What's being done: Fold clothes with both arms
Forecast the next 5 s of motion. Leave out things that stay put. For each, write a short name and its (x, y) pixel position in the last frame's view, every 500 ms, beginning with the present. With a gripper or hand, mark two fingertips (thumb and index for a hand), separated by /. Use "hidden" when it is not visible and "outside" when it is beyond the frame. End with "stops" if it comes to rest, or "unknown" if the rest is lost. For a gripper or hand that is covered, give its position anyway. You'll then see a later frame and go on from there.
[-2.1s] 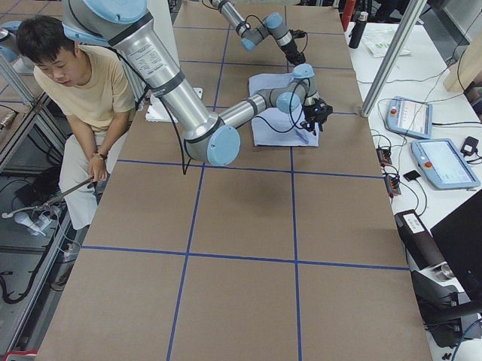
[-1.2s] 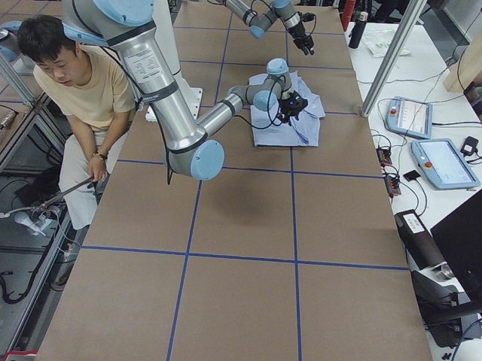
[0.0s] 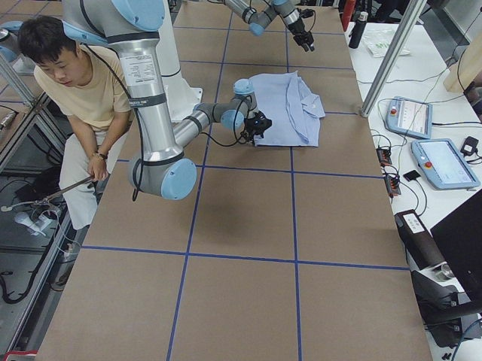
light blue shirt: (285, 111) (285, 111) (285, 111) (285, 111) (263, 116) (240, 122) (235, 123) stops
long metal reacher tool: (48, 199) (47, 193) (45, 188) (44, 188) (44, 196) (44, 203) (44, 208) (44, 213) (45, 215) stops
robot's left gripper: (307, 52)/(313, 51) (307, 51)/(313, 51) (307, 51)/(313, 50) (307, 49)/(313, 49) (305, 49)/(310, 48) (293, 56)/(297, 56) (268, 69)/(273, 68) (240, 81)/(246, 82) (230, 85)/(237, 87) stops
robot's right gripper: (262, 138)/(254, 144) (263, 139)/(255, 145) (261, 142)/(258, 144) (255, 140)/(255, 140) (217, 129)/(217, 129) (175, 122)/(173, 124) (195, 116)/(182, 123) (244, 114)/(229, 124) (262, 121)/(248, 131) stops

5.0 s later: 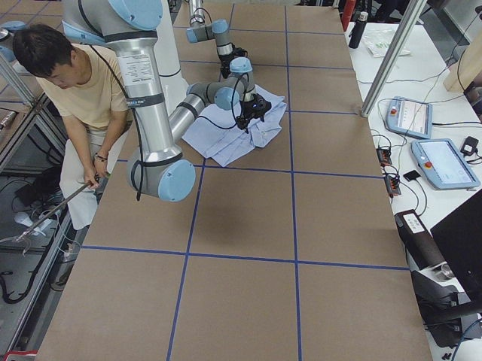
light blue shirt: (235, 123) (235, 123) (236, 122) (236, 122) (257, 115) (276, 108) stops
long metal reacher tool: (47, 215) (50, 222) (53, 229) (56, 237) (54, 234) (52, 231) (51, 226) stops
robot's left gripper: (231, 87)/(237, 88) (232, 88)/(238, 90) (234, 90)/(238, 91) (244, 88)/(244, 88) (281, 82)/(281, 82) (309, 87)/(310, 87) (306, 75)/(312, 76) (300, 52)/(305, 52) (298, 48)/(303, 47) stops
robot's right gripper: (262, 122)/(248, 133) (262, 124)/(247, 134) (261, 124)/(247, 134) (260, 124)/(246, 134) (259, 122)/(245, 132) (257, 117)/(243, 127) (260, 105)/(248, 116) (251, 99)/(242, 111) (237, 100)/(236, 111) (231, 103)/(233, 112) (228, 111)/(231, 118)

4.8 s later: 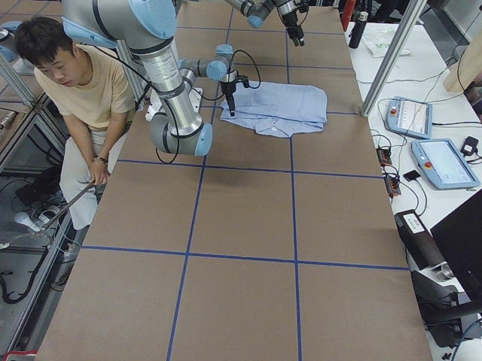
long metal reacher tool: (51, 222) (53, 225) (54, 227) (54, 228) (56, 231) (57, 231) (57, 232) stops
robot's left gripper: (297, 47)/(302, 47) (298, 44)/(303, 44) (300, 41)/(305, 41) (299, 39)/(305, 39) (297, 38)/(303, 37) (297, 38)/(302, 37) (297, 38)/(302, 37) (297, 37)/(303, 37) (297, 37)/(303, 36) stops
robot's right gripper: (230, 108)/(232, 116) (221, 118)/(225, 126) (219, 118)/(223, 125) (235, 108)/(239, 116) (249, 108)/(253, 116) (256, 114)/(260, 121) (257, 125)/(263, 133) (257, 127)/(263, 136) (265, 113)/(270, 121) (274, 110)/(279, 118) (285, 123)/(291, 131)

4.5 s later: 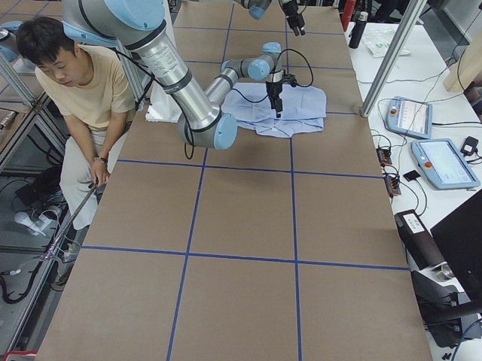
long metal reacher tool: (58, 235) (58, 236) (58, 236) (59, 237) (59, 238) (60, 239) (60, 239) (63, 240) (66, 240) stops
robot's right gripper: (275, 111)/(280, 119) (285, 125)/(291, 133) (286, 125)/(293, 134) (289, 111)/(293, 122) (275, 97)/(269, 108) (253, 99)/(240, 109) (237, 105)/(223, 114) (234, 109)/(221, 117) (233, 111)/(220, 119) (231, 115)/(220, 121) (229, 116)/(222, 120)

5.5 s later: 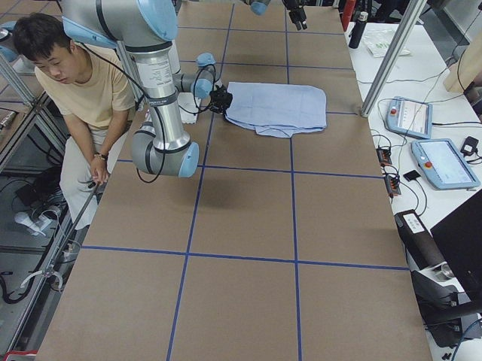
light blue shirt: (276, 108) (275, 109) (273, 110) (271, 111) (271, 111) (271, 111) (271, 111) (271, 111) (270, 110) (264, 108) (259, 107)
hand on the right: (93, 174)/(99, 183) (84, 152)/(86, 159) (76, 130)/(74, 135) (67, 108)/(61, 111) (66, 104)/(58, 108) (66, 101)/(56, 105) (64, 108)/(56, 113) (63, 119)/(56, 123) (63, 128)/(57, 133) (68, 134)/(63, 140) (75, 144)/(72, 151)
robot's left gripper: (300, 31)/(305, 30) (284, 35)/(290, 32) (250, 61)/(257, 59) (225, 78)/(233, 77) (221, 84)/(229, 85) (220, 88)/(226, 89) (219, 90)/(224, 91) (219, 90)/(224, 91) (221, 90)/(222, 90) (220, 86)/(220, 86) (211, 71)/(211, 71)
robot's right gripper: (226, 115)/(225, 116) (223, 116)/(222, 116) (221, 117)/(220, 118) (221, 118)/(220, 118) (221, 118)/(220, 119) (221, 119)/(220, 119) (221, 118)/(220, 119) (221, 119)/(220, 119) (221, 119)/(220, 119) (220, 117)/(219, 117) (210, 110)/(209, 111)

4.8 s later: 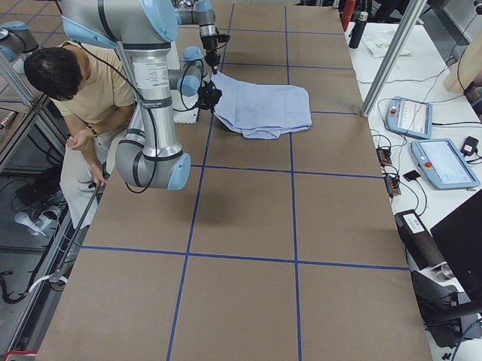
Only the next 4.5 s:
light blue shirt: (261, 107) (255, 107) (250, 107) (255, 105) (260, 103) (266, 102) (273, 101) (277, 101) stops
long metal reacher tool: (72, 241) (69, 242) (66, 243) (58, 242) (51, 241) (53, 239) (75, 235) (85, 231) (89, 229) (93, 226)
hand on the right: (71, 138)/(66, 144) (83, 155)/(83, 162) (95, 170)/(99, 179) (95, 169)/(100, 178) (95, 169)/(101, 178) (95, 168)/(101, 177) (95, 166)/(100, 175) (94, 165)/(99, 174) stops
robot's left gripper: (215, 76)/(216, 76) (205, 65)/(205, 65) (214, 66)/(214, 66) (231, 61)/(231, 61) (248, 63)/(248, 63) (259, 60)/(259, 60) (269, 59)/(269, 59) (268, 59)/(269, 59) (277, 63)/(277, 63) (286, 71)/(286, 71)
robot's right gripper: (214, 113)/(213, 113) (204, 105)/(203, 106) (218, 102)/(217, 102) (240, 101)/(239, 101) (259, 101)/(258, 101) (275, 98)/(274, 98) (287, 97)/(287, 97) (287, 94)/(287, 94) (291, 98)/(290, 99) (298, 105)/(297, 105)

